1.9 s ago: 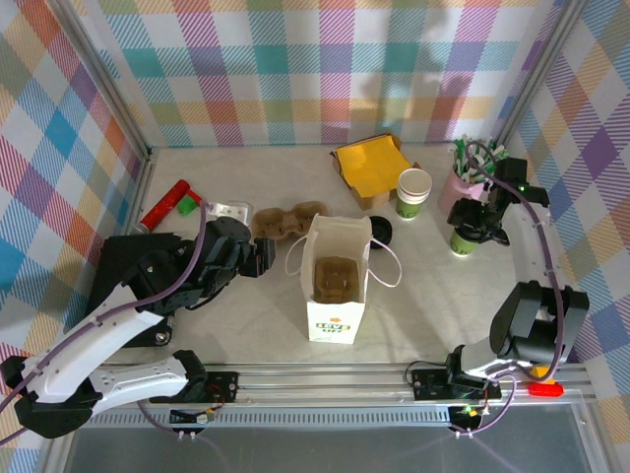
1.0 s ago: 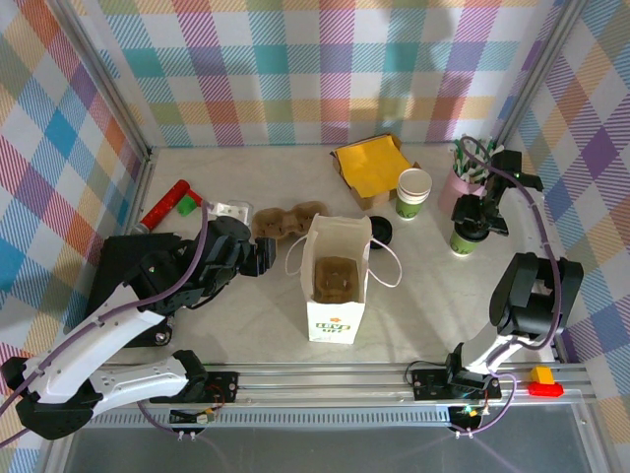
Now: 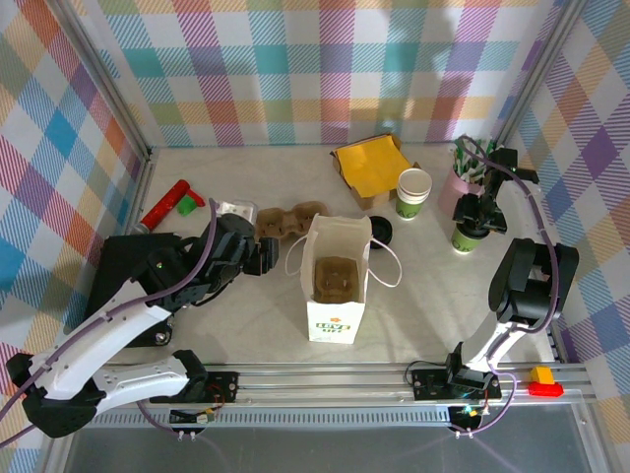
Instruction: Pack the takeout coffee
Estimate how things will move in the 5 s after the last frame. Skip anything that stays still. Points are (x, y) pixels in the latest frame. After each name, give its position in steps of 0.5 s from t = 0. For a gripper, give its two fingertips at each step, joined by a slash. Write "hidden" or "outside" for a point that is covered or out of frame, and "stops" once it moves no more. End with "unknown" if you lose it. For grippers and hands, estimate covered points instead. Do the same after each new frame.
green coffee cup with black lid: (469, 236) (469, 236) (468, 235) (462, 238) (448, 246) (441, 250) (435, 253) (431, 255) (430, 257) (430, 258) (429, 250)
robot's left gripper: (240, 238)/(270, 242) (244, 238)/(274, 242) (244, 238)/(274, 242) (244, 238)/(274, 242) (246, 239)/(275, 243) (246, 240)/(275, 244) (246, 241)/(275, 244) (246, 241)/(275, 244) (247, 242)/(275, 245) (262, 248)/(288, 253) (286, 291)/(305, 306)
robot's right gripper: (462, 221)/(489, 228) (461, 220)/(490, 228) (462, 220)/(488, 228) (461, 221)/(485, 227) (442, 229)/(466, 233) (422, 243)/(450, 245) (421, 243)/(451, 245) (421, 242)/(450, 244) (421, 243)/(449, 244) (420, 247)/(445, 248) (425, 232)/(453, 232)

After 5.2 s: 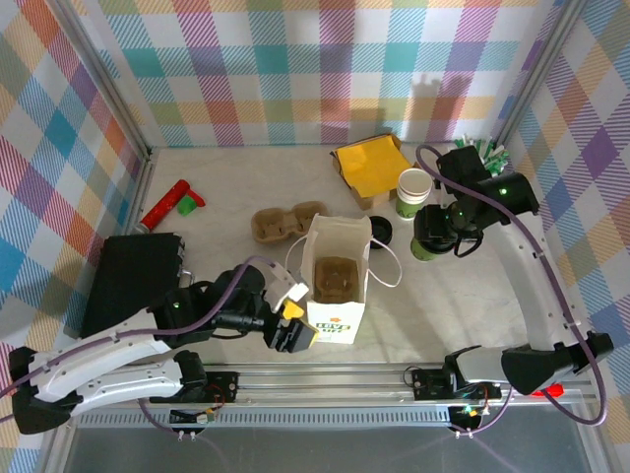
green coffee cup with black lid: (428, 244) (414, 230) (400, 216) (383, 219) (370, 230) (370, 251) (372, 263) hidden hidden hidden hidden
white paper bag: (336, 279) (345, 271) (354, 263) (364, 262) (372, 263) stops
brown cardboard cup carrier: (336, 290) (346, 282) (357, 274) (363, 273) (366, 274) (366, 274) (366, 274) hidden hidden hidden hidden
robot's left gripper: (303, 313)/(317, 333) (320, 310)/(332, 327) (335, 303)/(348, 319) (345, 305)/(358, 321) (322, 286)/(337, 308) (311, 278)/(328, 300) (305, 272)/(323, 295) (307, 270)/(324, 293) (313, 271)/(329, 295) stops
robot's right gripper: (424, 232)/(453, 232) (430, 232)/(460, 233) (408, 210)/(438, 210) (373, 205)/(403, 203) (368, 218)/(398, 216) (362, 240)/(392, 238) (365, 260)/(394, 258) (364, 262)/(392, 260) (361, 261)/(389, 260) (358, 263)/(386, 262) (357, 264)/(384, 263)

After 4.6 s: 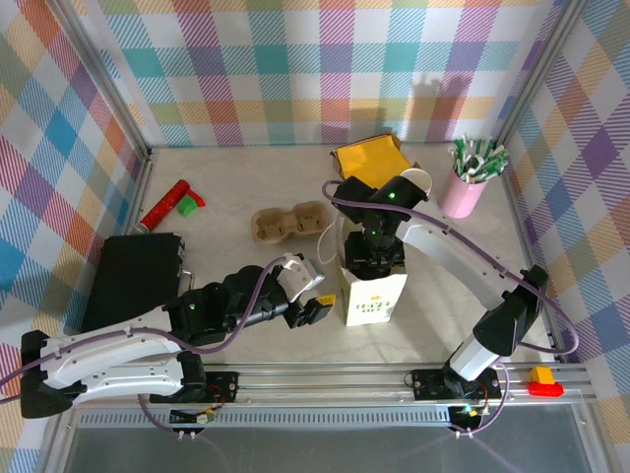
robot's right gripper: (358, 264)/(386, 263) (358, 265)/(384, 264) (358, 267)/(385, 266) (358, 268)/(385, 267) (361, 268)/(388, 267) (361, 270)/(388, 268) stops

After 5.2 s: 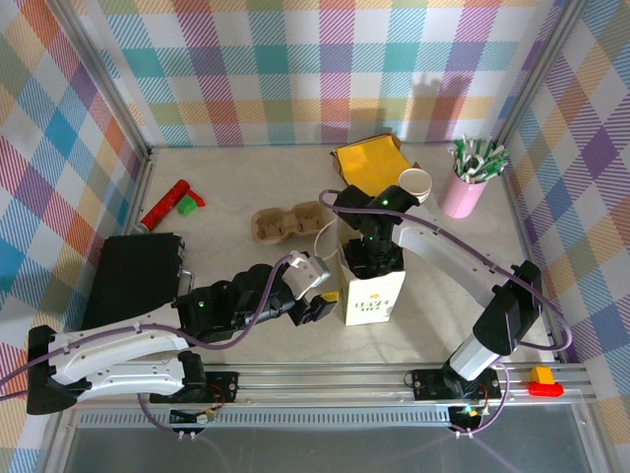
robot's left gripper: (319, 269)/(335, 291) (319, 269)/(335, 291) (320, 269)/(336, 291) (331, 272)/(346, 296) (334, 274)/(348, 298) (336, 275)/(350, 298) (337, 274)/(351, 298) (337, 274)/(351, 298) (338, 275)/(352, 298) (340, 275)/(354, 297) (341, 273)/(355, 294)
robot's right gripper: (358, 271)/(384, 268) (357, 263)/(383, 261) (354, 260)/(380, 258) (355, 258)/(381, 257) (352, 258)/(378, 258) (351, 259)/(376, 259) (350, 261)/(375, 260) (349, 263)/(374, 263) stops

